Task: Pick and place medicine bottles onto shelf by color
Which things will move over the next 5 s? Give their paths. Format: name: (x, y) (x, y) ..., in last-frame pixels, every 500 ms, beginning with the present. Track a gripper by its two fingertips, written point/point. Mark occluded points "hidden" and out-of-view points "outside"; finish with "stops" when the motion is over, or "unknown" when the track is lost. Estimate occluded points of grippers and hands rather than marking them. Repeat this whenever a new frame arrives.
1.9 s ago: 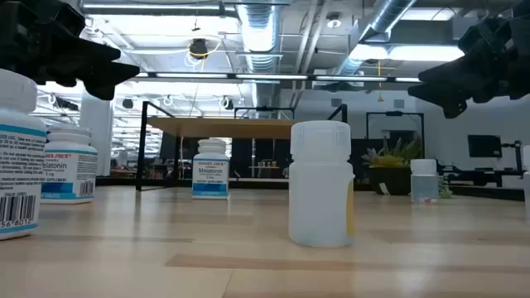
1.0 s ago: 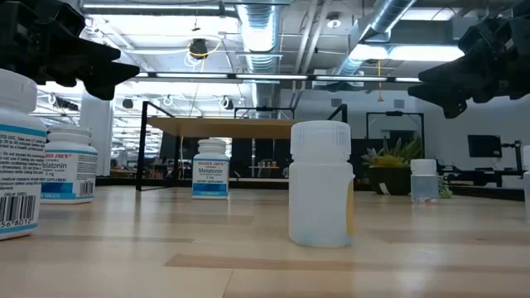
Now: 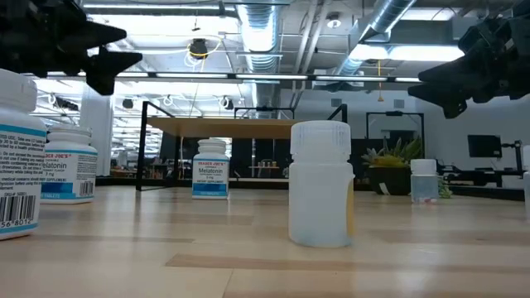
small translucent pill bottle with white cap: (424, 181) (424, 181) (424, 181) (424, 181) (424, 181) (424, 181) (424, 181) (424, 181) (388, 144) (329, 84) (291, 65)
robot's left gripper: (140, 55)/(125, 36) (146, 21)/(134, 3) (196, 40)/(196, 32) (211, 51)/(214, 44) stops
robot's right gripper: (419, 81)/(408, 96) (417, 56)/(406, 73) outside/(413, 21) outside/(412, 2) (437, 88)/(432, 97) (436, 126)/(425, 131) (435, 163)/(423, 162) (431, 182)/(420, 179) (401, 148)/(394, 148) (305, 41)/(302, 40) (289, 65)/(291, 62)

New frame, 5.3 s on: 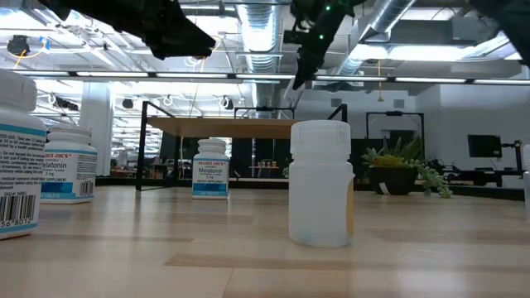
small translucent pill bottle with white cap: (292, 93) (300, 102) (307, 112) stops
robot's left gripper: (211, 52)/(213, 45) (210, 52)/(213, 46) (210, 52)/(213, 46) (210, 53)/(213, 46) (210, 53)/(213, 46) (209, 55)/(212, 48) (206, 65)/(208, 58) (205, 67)/(208, 59) (207, 64)/(207, 55) stops
robot's right gripper: (292, 89)/(293, 87) (305, 106)/(304, 106) (310, 113)/(309, 114) (307, 111)/(306, 112) (309, 82)/(308, 85) (332, 33)/(334, 41) outside/(409, 13) outside outside (521, 53)/(528, 61) outside

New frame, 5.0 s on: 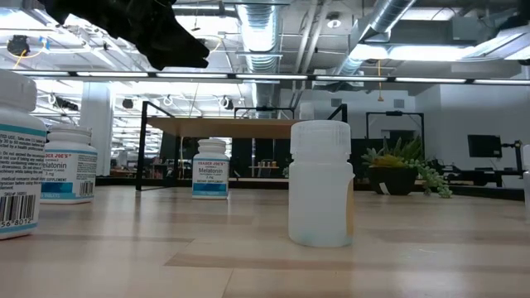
small translucent pill bottle with white cap: (528, 184) (528, 184) (528, 184) (528, 184) (528, 184) (528, 184) (528, 184) (528, 184) (528, 184) (528, 183) (380, 66)
robot's right gripper: outside outside outside outside outside outside outside outside outside outside (379, 47)/(385, 55)

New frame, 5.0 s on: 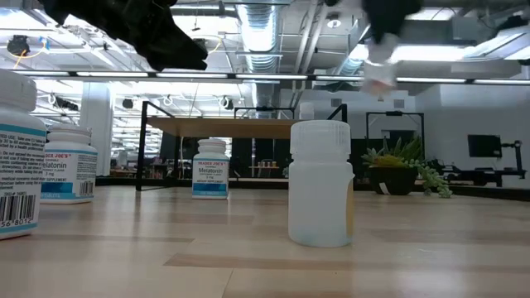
small translucent pill bottle with white cap: (380, 66) (324, 79) (310, 83) (295, 86) (278, 91) (287, 94) (315, 99) (313, 108) stops
robot's right gripper: (379, 47)/(385, 55) (324, 69)/(331, 73) (308, 76)/(316, 80) (309, 77)/(317, 81) (288, 73)/(296, 78) (288, 80)/(295, 85) (314, 97)/(323, 99) (312, 100)/(322, 102) (309, 99)/(323, 103) (306, 71)/(318, 77) outside

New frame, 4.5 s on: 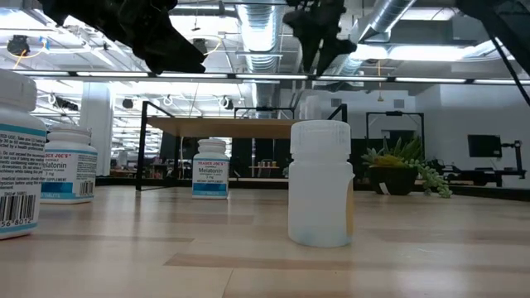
robot's left gripper: (204, 69)/(203, 60) (204, 69)/(203, 60) (203, 71)/(202, 62) (200, 76)/(199, 67) stops
robot's right gripper: (306, 71)/(318, 77) outside outside outside outside outside outside outside outside outside outside

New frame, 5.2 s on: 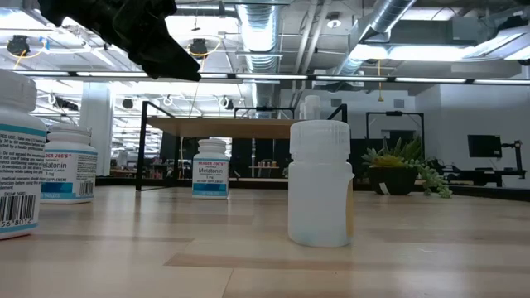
small translucent pill bottle with white cap: hidden hidden hidden hidden hidden hidden hidden (366, 41) (325, 74) (322, 87) (318, 99)
robot's right gripper: outside outside outside outside outside outside outside (349, 30)/(360, 39) (325, 83)/(335, 87) (318, 97)/(327, 101) (315, 101)/(325, 104)

